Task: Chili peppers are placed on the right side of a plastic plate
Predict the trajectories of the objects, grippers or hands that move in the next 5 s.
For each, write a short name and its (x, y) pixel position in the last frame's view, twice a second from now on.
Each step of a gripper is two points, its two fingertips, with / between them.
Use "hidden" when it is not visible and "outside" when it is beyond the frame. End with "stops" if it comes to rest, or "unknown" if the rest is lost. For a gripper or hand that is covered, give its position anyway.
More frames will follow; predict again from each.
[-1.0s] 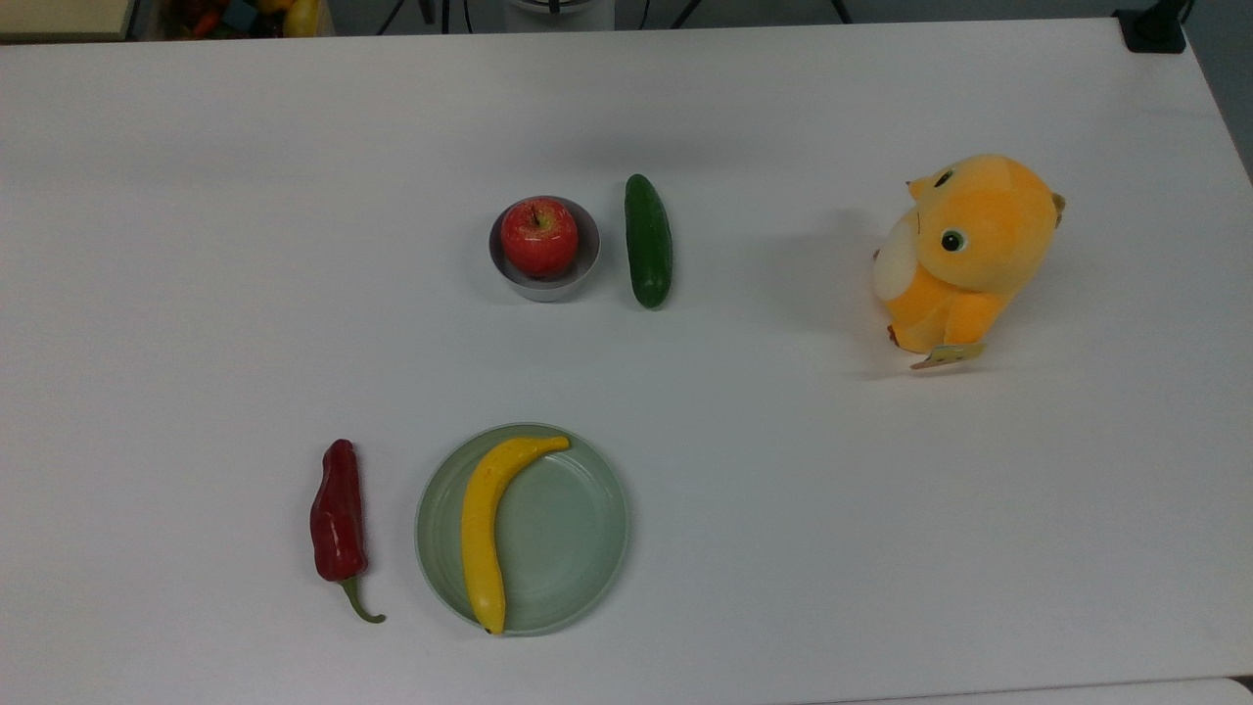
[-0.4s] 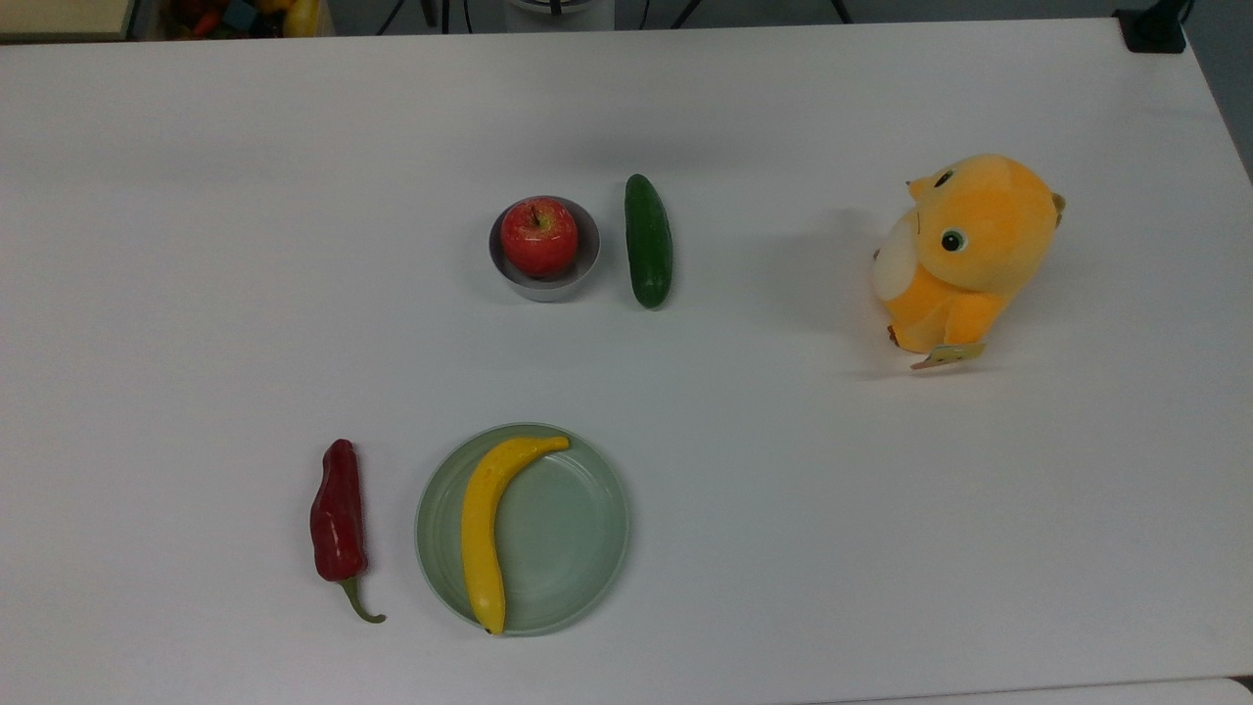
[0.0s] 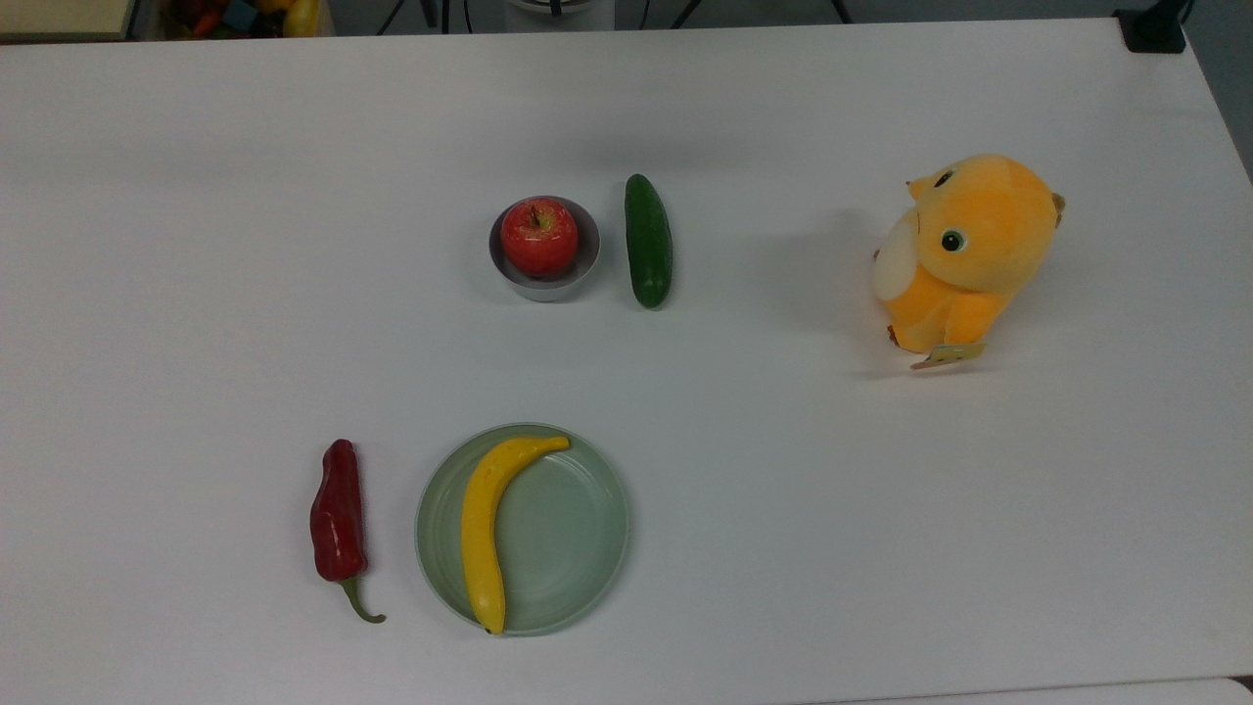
red chili pepper: (341, 525) (341, 525) (341, 525) (341, 525) (341, 525) (341, 525) (337, 526) (323, 535) (318, 549) (355, 555) (381, 558)
gripper: (438, 21)/(550, 12) (436, 50)/(545, 41) (403, 183)/(512, 181) (326, 322)/(431, 336) (280, 423)/(376, 446) (264, 466)/(356, 490) (282, 492)/(366, 512) (303, 508)/(338, 516) (308, 514)/(340, 522) (348, 522)/(380, 528) (351, 521)/(404, 527)

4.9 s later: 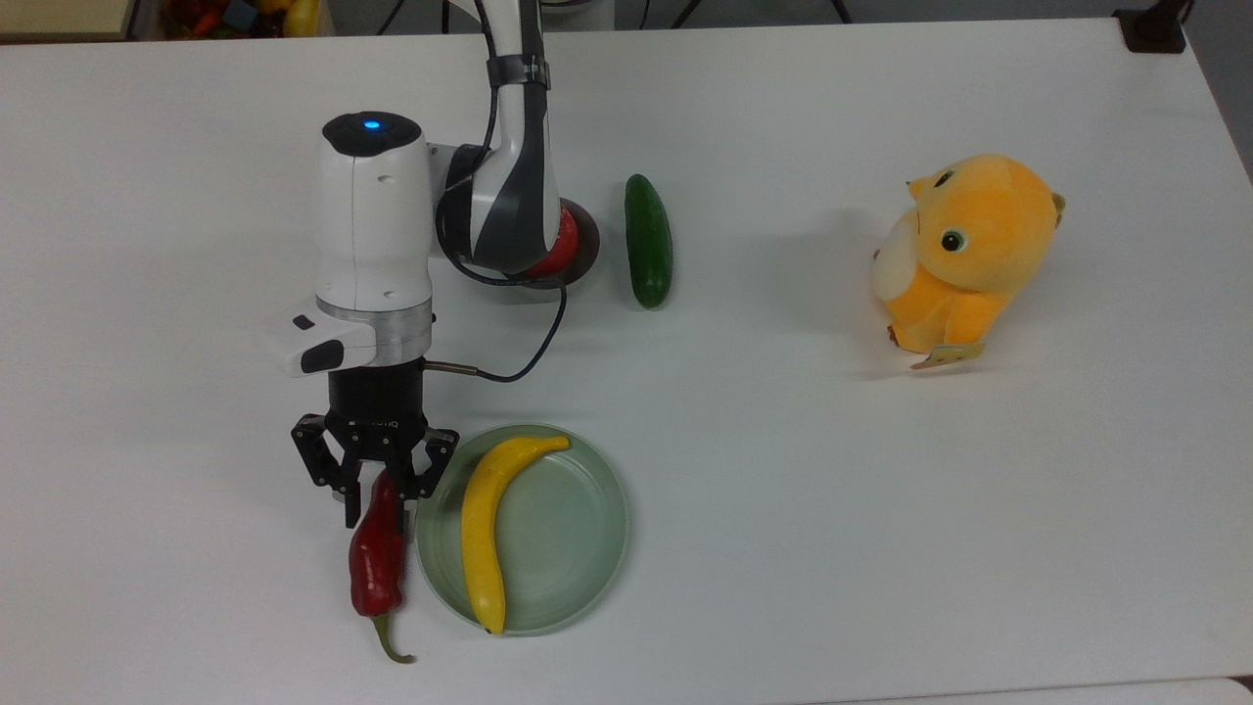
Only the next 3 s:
gripper: (356, 523)/(398, 528) (329, 508)/(424, 520) (355, 430)/(457, 438) (377, 179)/(482, 196) outside outside (491, 12)/(600, 8)

